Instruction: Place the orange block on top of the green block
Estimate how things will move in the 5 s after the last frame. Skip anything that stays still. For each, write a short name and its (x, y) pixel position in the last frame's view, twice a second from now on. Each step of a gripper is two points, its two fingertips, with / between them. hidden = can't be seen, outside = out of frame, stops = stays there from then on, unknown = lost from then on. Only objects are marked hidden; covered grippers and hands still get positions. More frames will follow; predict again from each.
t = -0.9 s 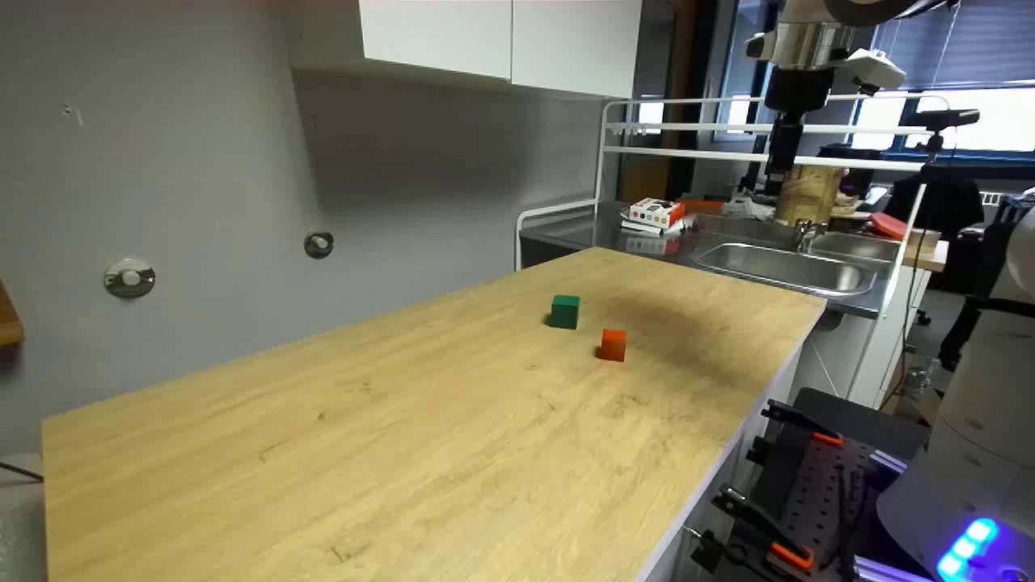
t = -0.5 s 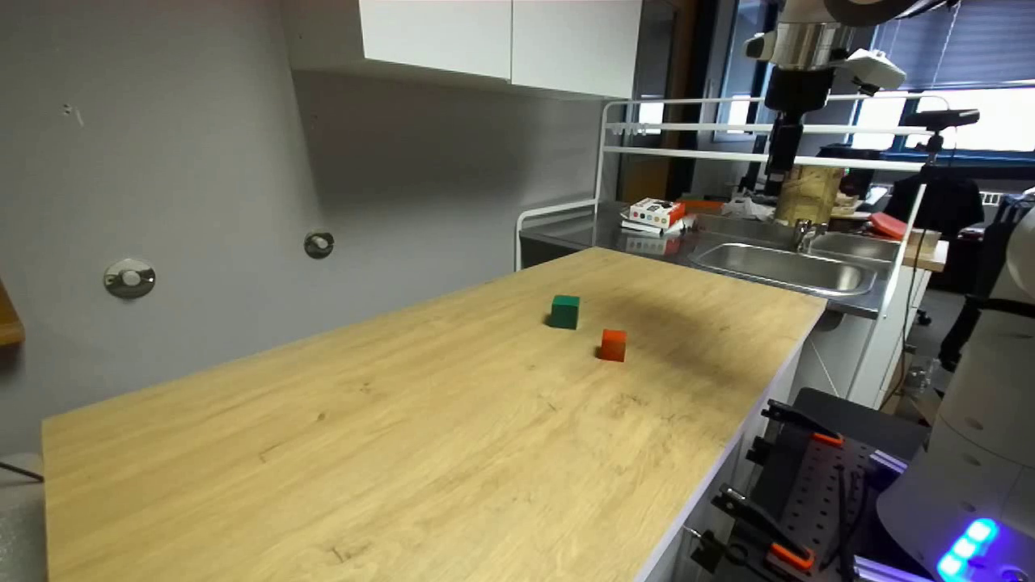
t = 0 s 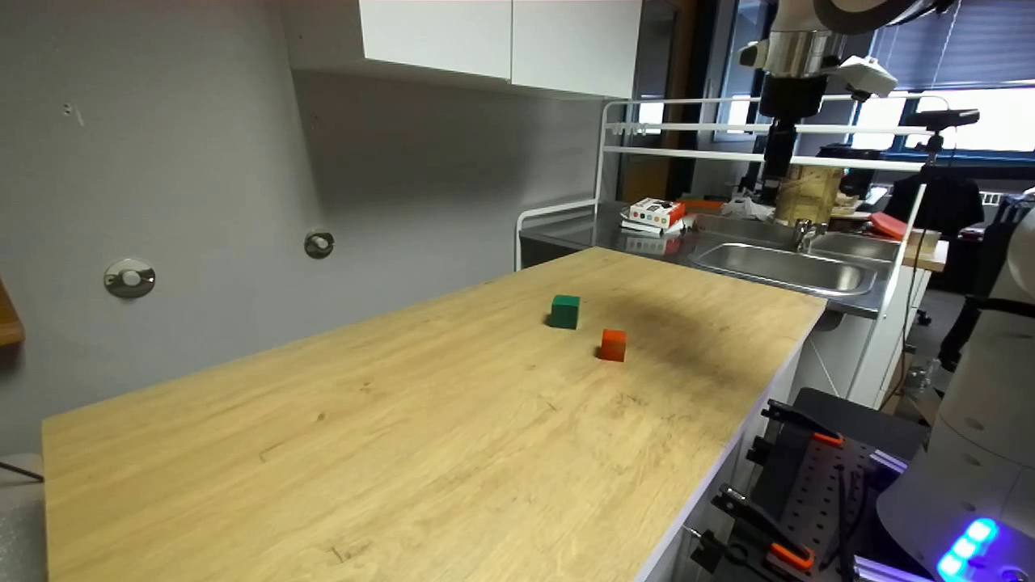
orange block: (613, 344) (613, 344) (613, 344) (613, 344) (613, 343) (613, 333) (600, 295) (579, 267) (573, 269) (572, 279) (571, 288)
gripper: (767, 182)/(766, 201) (708, 215)/(708, 233) (652, 255)/(653, 272) (632, 305)/(633, 321) (609, 335)/(610, 349) (606, 336)/(607, 343) (593, 297)/(593, 304) (572, 264)/(572, 269) (558, 280)/(557, 286) (565, 289)/(563, 294) (568, 288)/(566, 295)

